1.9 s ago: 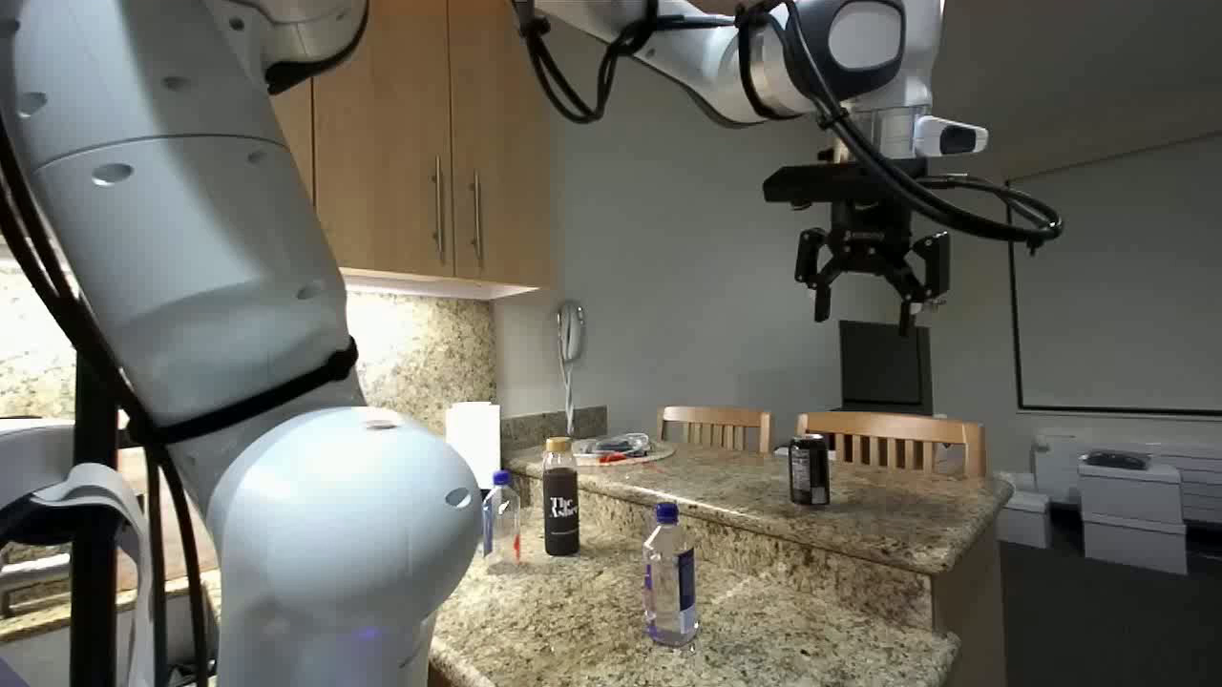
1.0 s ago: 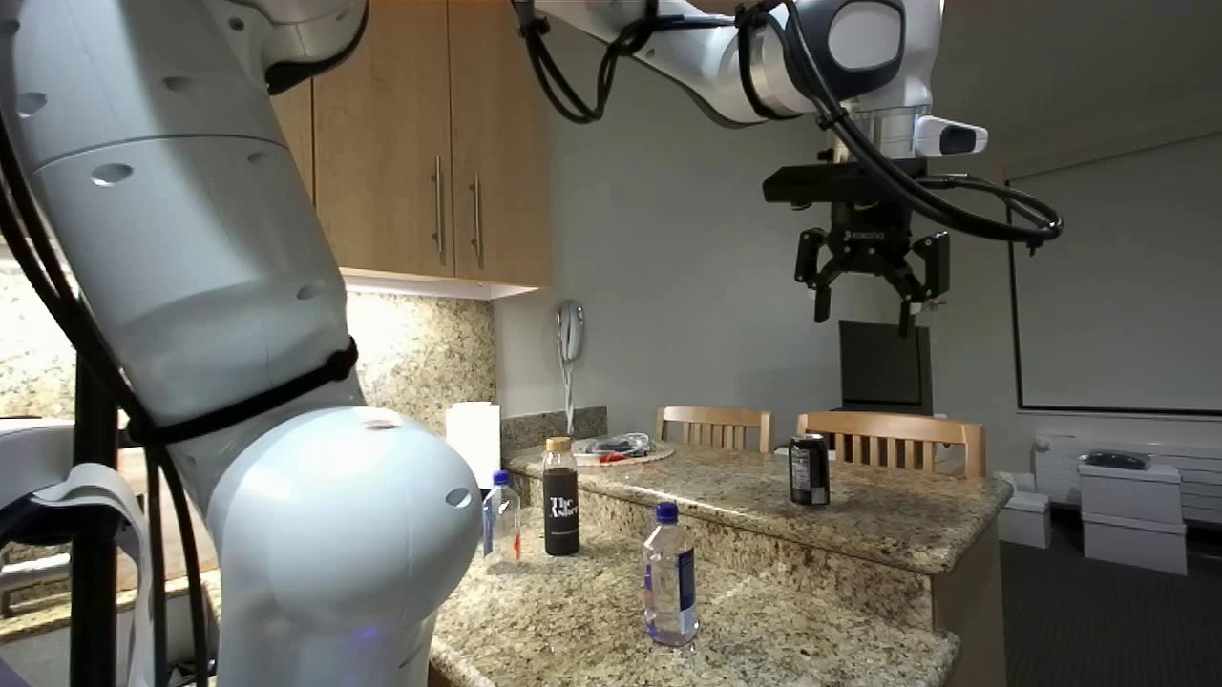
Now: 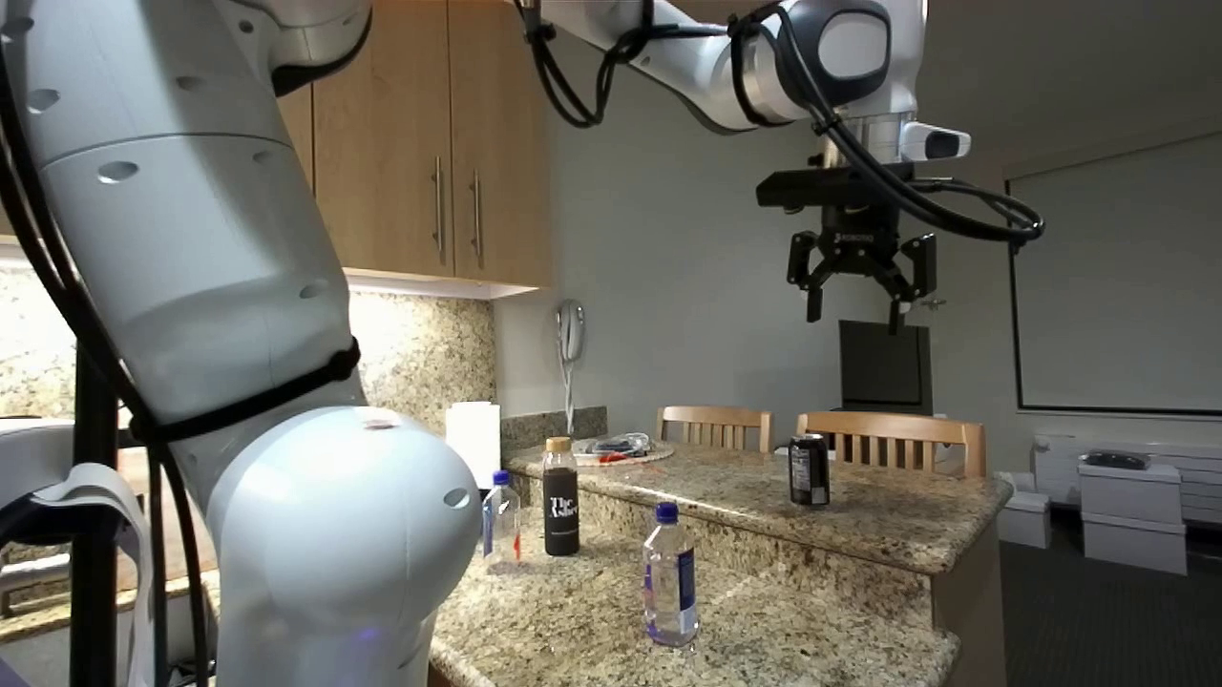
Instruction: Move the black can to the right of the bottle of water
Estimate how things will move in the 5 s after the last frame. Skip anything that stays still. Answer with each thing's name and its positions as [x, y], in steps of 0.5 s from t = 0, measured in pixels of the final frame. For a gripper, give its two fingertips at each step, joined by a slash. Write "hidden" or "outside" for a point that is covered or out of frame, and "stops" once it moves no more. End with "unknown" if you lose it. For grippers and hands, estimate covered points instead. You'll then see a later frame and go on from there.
gripper: [893, 335]/[818, 323] [846, 361]/[784, 354] [819, 386]/[763, 381] [815, 386]/[761, 381] [807, 400]/[757, 394] [824, 417]/[773, 414] [822, 432]/[771, 430] [833, 442]/[781, 438] [832, 440]/[781, 436] [815, 429]/[765, 426] [833, 428]/[782, 427]

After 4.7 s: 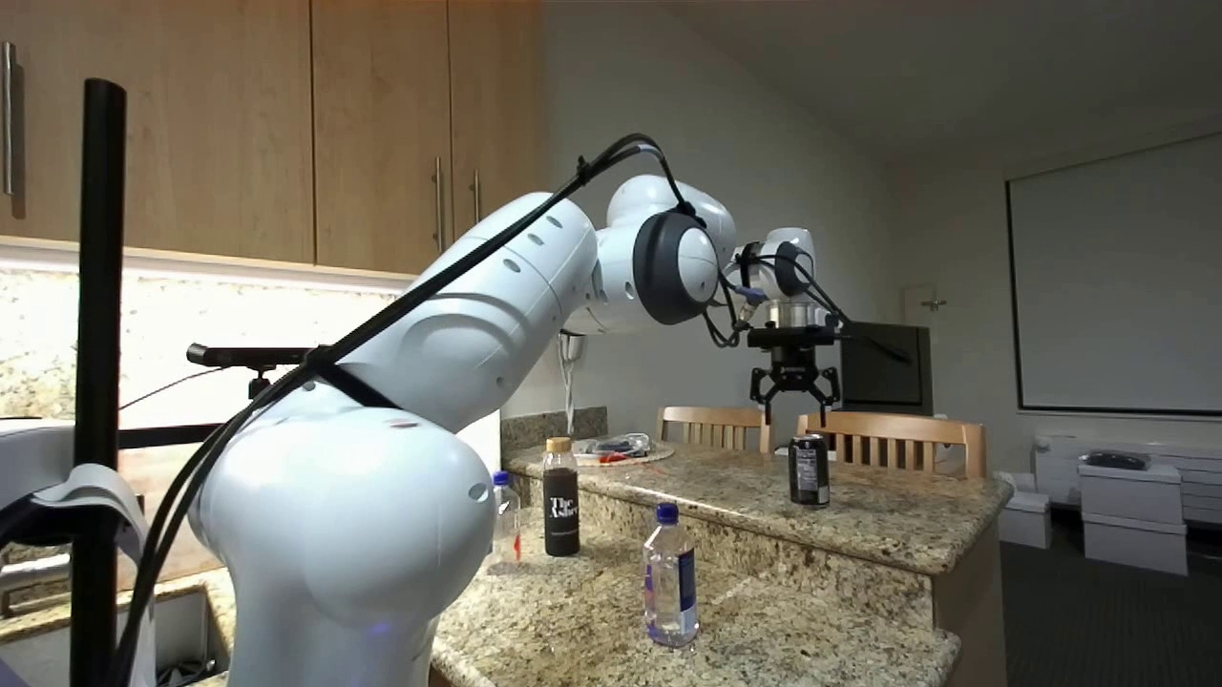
black can: [810, 469] [810, 469] [810, 469] [806, 469] [802, 469] [799, 469] [796, 468] [794, 467] [796, 455] [804, 429] [812, 421]
gripper: [823, 426]/[773, 424] [831, 436]/[780, 432] [828, 454]/[777, 448] [818, 459]/[783, 455] [819, 459]/[780, 454] [818, 444]/[769, 438] [818, 451]/[769, 444] [814, 459]/[777, 453] [814, 454]/[777, 448] [823, 417]/[784, 414] [843, 409]/[801, 405]

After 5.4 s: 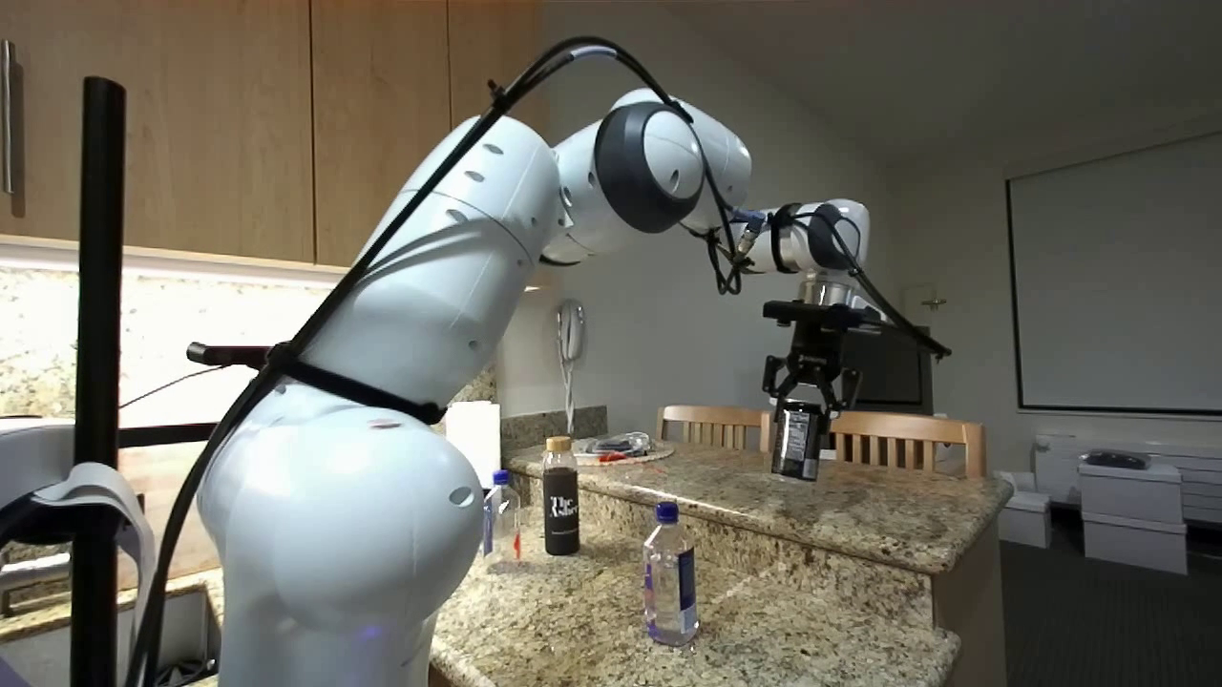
black can: [798, 441] [778, 445] [775, 460] [771, 493] [768, 529] [775, 570] [764, 584] [759, 577] [739, 540] [737, 535] [735, 565]
gripper: [823, 435]/[781, 425] [798, 441]/[757, 429] [799, 449]/[757, 438] [800, 482]/[756, 472] [793, 519]/[747, 506] [796, 565]/[753, 547] [786, 579]/[747, 557] [790, 573]/[744, 555] [767, 523]/[720, 508] [766, 516]/[719, 501] [764, 554]/[718, 536]

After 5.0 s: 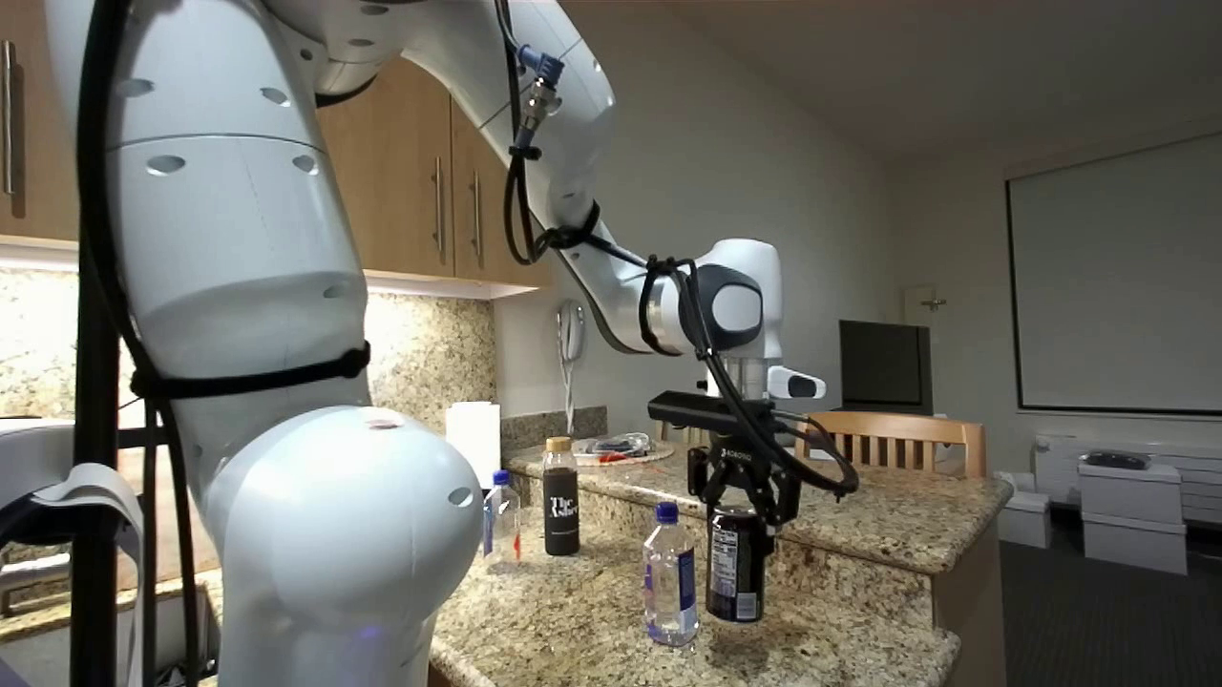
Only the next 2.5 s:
black can: [735, 565] [719, 596] [733, 609] stops
gripper: [764, 554]/[718, 536] [745, 587]/[700, 566] [759, 597]/[713, 578] [757, 605]/[709, 582] [764, 598]/[706, 570] [758, 580]/[698, 555]

